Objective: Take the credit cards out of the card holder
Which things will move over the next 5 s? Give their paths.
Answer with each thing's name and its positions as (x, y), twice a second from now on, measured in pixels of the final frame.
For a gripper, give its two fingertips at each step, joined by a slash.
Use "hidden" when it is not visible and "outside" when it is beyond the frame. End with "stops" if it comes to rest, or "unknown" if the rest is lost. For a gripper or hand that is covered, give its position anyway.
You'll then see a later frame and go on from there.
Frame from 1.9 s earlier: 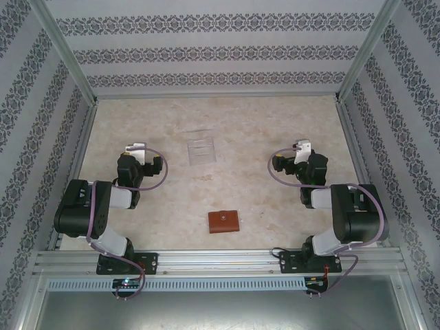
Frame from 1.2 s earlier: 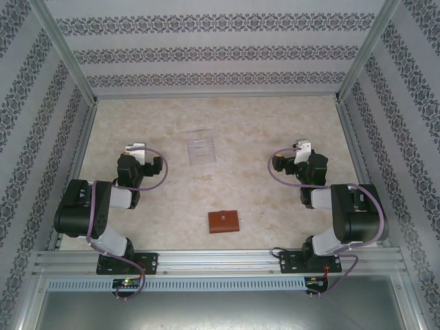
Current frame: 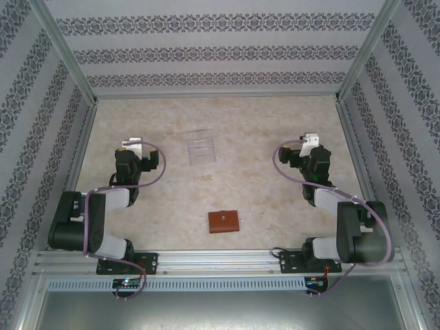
brown leather card holder: (223, 221) (223, 221) (223, 221) (223, 221) (223, 221) (223, 221) (223, 220) (221, 216) (219, 204) (218, 194) (217, 192)
robot's left gripper: (131, 147)/(155, 148) (133, 136)/(157, 132) (155, 151)/(177, 145) (155, 152)/(178, 146) (148, 155)/(172, 154) (139, 159)/(164, 159) (138, 160)/(162, 158) (136, 160)/(160, 159) (133, 156)/(157, 154) (137, 147)/(160, 145) (149, 151)/(169, 147)
robot's right gripper: (285, 145)/(308, 144) (279, 146)/(296, 148) (245, 157)/(257, 158) (224, 193)/(236, 187) (224, 224)/(225, 204) (226, 232)/(221, 209) (224, 232)/(220, 211) (220, 228)/(220, 210) (215, 201)/(228, 193) (210, 191)/(226, 190) (208, 189)/(228, 189)

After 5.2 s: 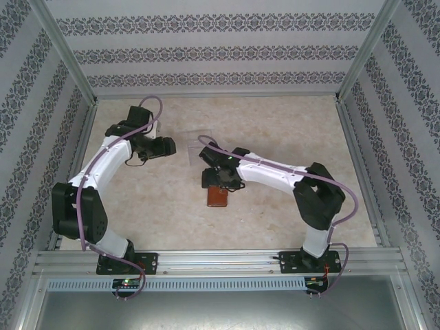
robot's left gripper: (160, 154)/(175, 150) (199, 173)/(200, 172) (215, 183)/(215, 183) (216, 187)/(216, 187) (216, 188)/(216, 188) (217, 186)/(217, 186) stops
robot's right gripper: (209, 184)/(229, 184) (221, 184)/(237, 188) (220, 187)/(231, 189) (218, 191)/(228, 193) (218, 192)/(228, 193) (220, 191)/(230, 192) (220, 190)/(230, 191) (217, 192)/(226, 193) (217, 193)/(227, 193) (219, 193)/(227, 193) (223, 191)/(227, 191)

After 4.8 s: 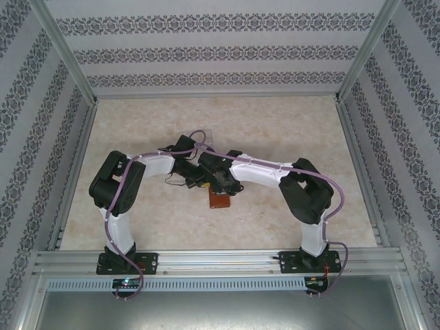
robot's left gripper: (215, 183)/(215, 183) (214, 184)/(214, 184) (210, 184)/(212, 183) (200, 184)/(209, 181) (208, 184)/(221, 182) (205, 188)/(221, 187) (206, 189)/(222, 188) (208, 193)/(226, 192) (208, 194)/(226, 194) stops
robot's right gripper: (221, 192)/(227, 192) (229, 190)/(231, 190) (230, 191)/(233, 191) (227, 191)/(231, 192) (238, 193)/(243, 194) (236, 191)/(242, 192) (232, 184)/(235, 185) (234, 192)/(236, 193) stops

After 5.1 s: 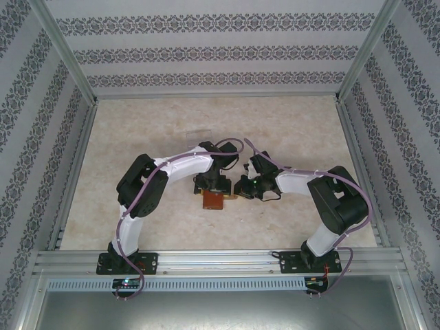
brown leather card holder: (213, 195) (213, 195) (213, 195) (211, 196) (210, 196) (214, 195) (217, 194) (219, 193) (222, 193) (225, 195) (226, 196)
white credit card: hidden hidden (214, 196) (214, 196) (215, 195) (218, 194) (221, 194) (223, 193) (225, 194) (229, 195) (230, 197)
robot's left gripper: (207, 196)/(226, 196) (207, 193)/(225, 194) (203, 189)/(220, 190) (199, 187)/(208, 187) (198, 193)/(199, 193) (203, 189)/(203, 189) (207, 189)/(207, 189) (209, 189)/(209, 189) (214, 187)/(214, 187) (215, 190)/(215, 190) (216, 192)/(216, 192)
robot's right gripper: (234, 193)/(236, 194) (235, 193)/(236, 194) (235, 193)/(237, 194) (237, 194)/(238, 194) (238, 194)/(241, 195) (241, 190)/(247, 192) (244, 188)/(252, 190) (240, 183)/(248, 185) (236, 185)/(244, 188) (234, 187)/(243, 189) (232, 187)/(241, 189)

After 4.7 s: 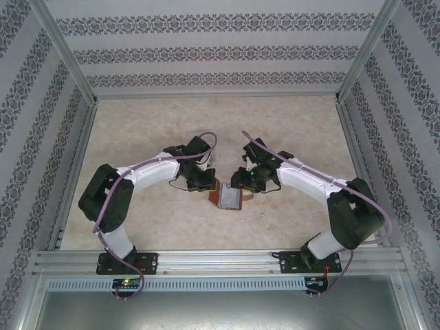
robot's left gripper: (216, 190)/(216, 190) (214, 196)/(215, 196) (211, 197)/(214, 196) (208, 197)/(212, 197) (200, 202)/(208, 202) (198, 201)/(205, 202) (194, 191)/(202, 191) (210, 186)/(215, 185) (218, 195)/(223, 194) (216, 198)/(221, 197) (216, 199)/(221, 198)
robot's right gripper: (234, 187)/(242, 189) (231, 189)/(240, 191) (230, 195)/(240, 196) stops

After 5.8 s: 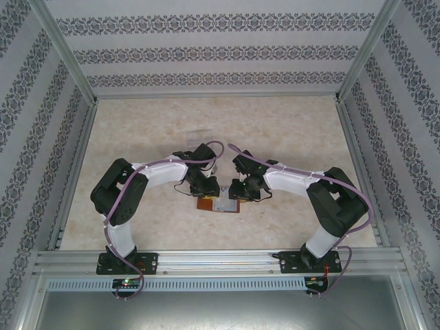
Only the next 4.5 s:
white credit card: (226, 198) (226, 198) (226, 198) (226, 198) (226, 198) (226, 198) (225, 198) (225, 198) (223, 198) (215, 197)
robot's left gripper: (216, 198)/(220, 197) (217, 198)/(220, 197) (217, 196)/(219, 195) (220, 196)/(222, 195) (218, 197)/(221, 195) (220, 196)/(221, 196) (216, 197)/(217, 197) (218, 197)/(221, 196) (219, 196)/(220, 196) (210, 192)/(210, 192)

